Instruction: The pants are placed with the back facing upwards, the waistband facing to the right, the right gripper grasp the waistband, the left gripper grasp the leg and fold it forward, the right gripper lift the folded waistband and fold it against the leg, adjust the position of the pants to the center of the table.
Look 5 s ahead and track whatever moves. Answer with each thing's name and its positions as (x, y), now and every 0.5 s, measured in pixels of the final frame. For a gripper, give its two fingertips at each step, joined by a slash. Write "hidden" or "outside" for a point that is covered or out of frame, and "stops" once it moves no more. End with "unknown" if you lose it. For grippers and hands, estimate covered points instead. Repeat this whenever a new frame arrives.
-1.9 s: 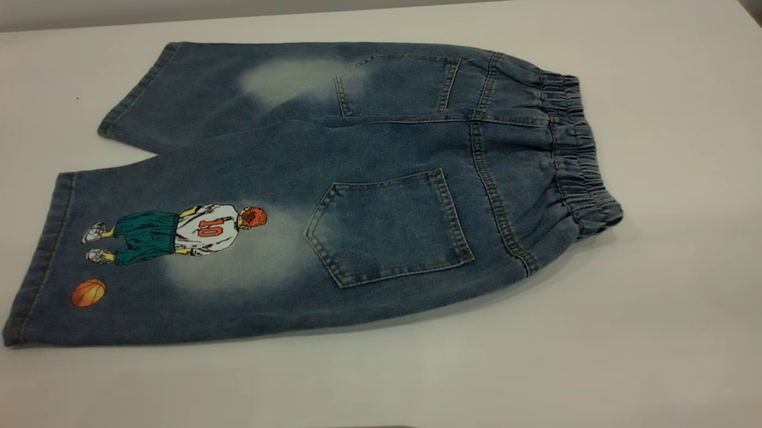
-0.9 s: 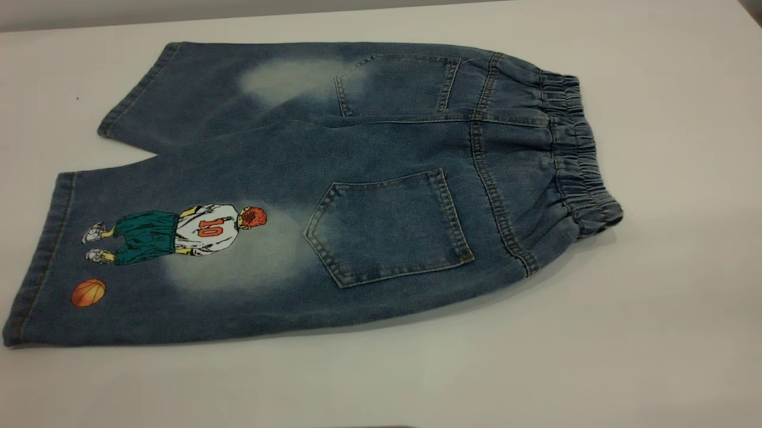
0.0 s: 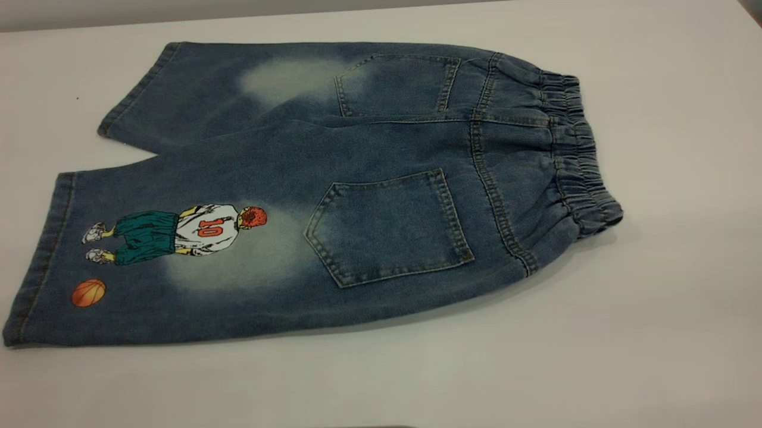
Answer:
robot's left gripper: outside outside outside (33, 89)/(89, 97) (111, 144)/(162, 155) (114, 143)/(165, 155) (114, 141)/(165, 152) (114, 139)/(165, 151) (105, 145)/(154, 162) outside/(16, 252) (41, 287)/(81, 323)
robot's right gripper: outside outside outside (602, 125)/(652, 160) (556, 185)/(599, 219) (589, 185)/(624, 228) (575, 188)/(606, 231) (563, 178)/(588, 219) (576, 199)/(578, 203) stops

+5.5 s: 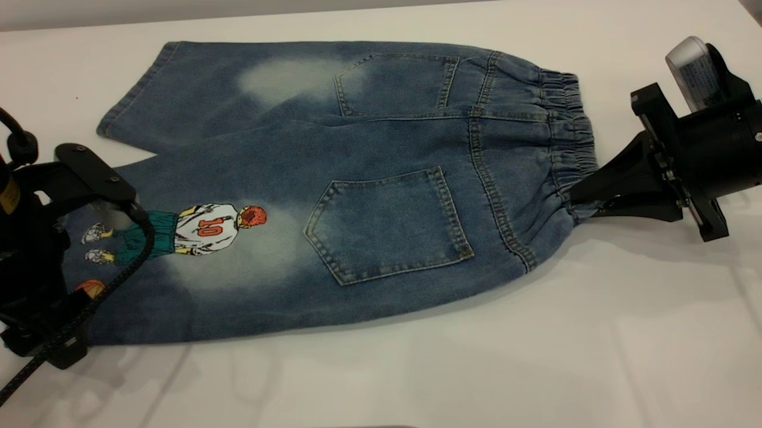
blue denim pants: (311, 189) (311, 188) (317, 179) (329, 172) (332, 135) (344, 109) (358, 108) (361, 107) (359, 107) stops
robot's left gripper: (78, 321)/(113, 356) (95, 331)/(106, 342) (106, 303)/(107, 304) (71, 218)/(72, 219) (16, 89)/(18, 90) (121, 7)/(123, 8) (207, 46)/(208, 47) (208, 47)/(210, 48) (205, 34)/(226, 39) (171, 17)/(207, 26) (185, 27)/(220, 36)
robot's right gripper: (576, 198)/(578, 201) (575, 197)/(577, 201) (568, 187)/(570, 191) (577, 152)/(579, 156) (598, 122)/(600, 127) (599, 60)/(601, 66) (583, 51)/(585, 56) (580, 72)/(582, 79) (579, 39)/(584, 70) (549, 30)/(561, 77) (469, 122)/(504, 167)

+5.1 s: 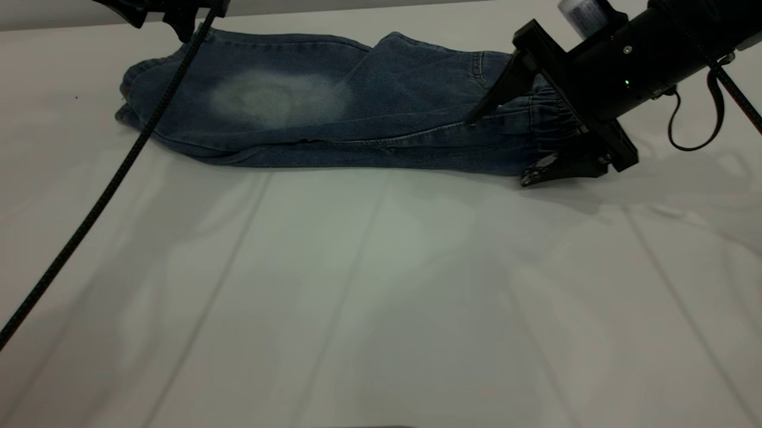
blue denim pants: (354, 105) (360, 102) (366, 99) (373, 96) (379, 95) (369, 92) (374, 124) (395, 139) (383, 152) (376, 168) (370, 174)
robot's left gripper: (186, 27)/(221, 36) (189, 25)/(224, 34) (190, 23)/(226, 32) (191, 23)/(224, 32) (187, 27)/(220, 36) (270, 59)/(300, 69) (401, 143)/(427, 157) (405, 102)/(431, 115) outside outside outside
robot's right gripper: (474, 127)/(512, 173) (502, 121)/(536, 169) (537, 99)/(560, 146) (559, 94)/(577, 132) (577, 114)/(580, 118) (548, 45)/(551, 49) outside outside outside (338, 72)/(342, 72) (316, 157)/(347, 158)

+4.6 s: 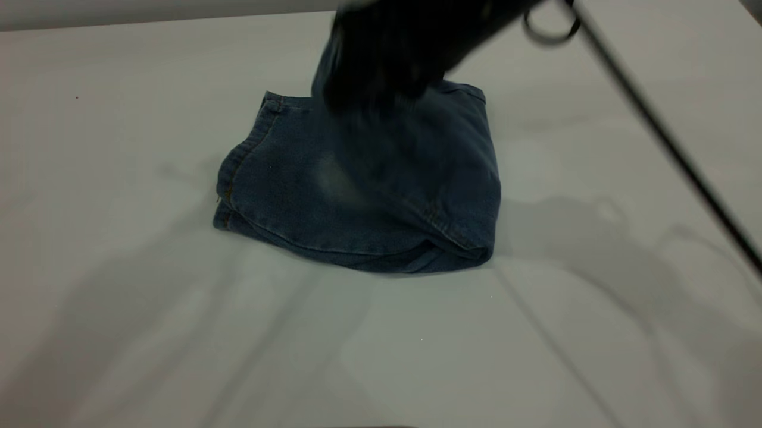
blue denim pants: (375, 170) (369, 174) (363, 179) (358, 182) (358, 182) (356, 185) (358, 193) (364, 205) stops
robot's right gripper: (334, 97)/(338, 97) (306, 160)/(345, 161) (226, 184)/(278, 177) (221, 145)/(282, 146) (268, 148)/(327, 155) (276, 195)/(327, 210) (282, 229)/(335, 229) (293, 262)/(346, 250) (222, 136)/(272, 122) outside outside

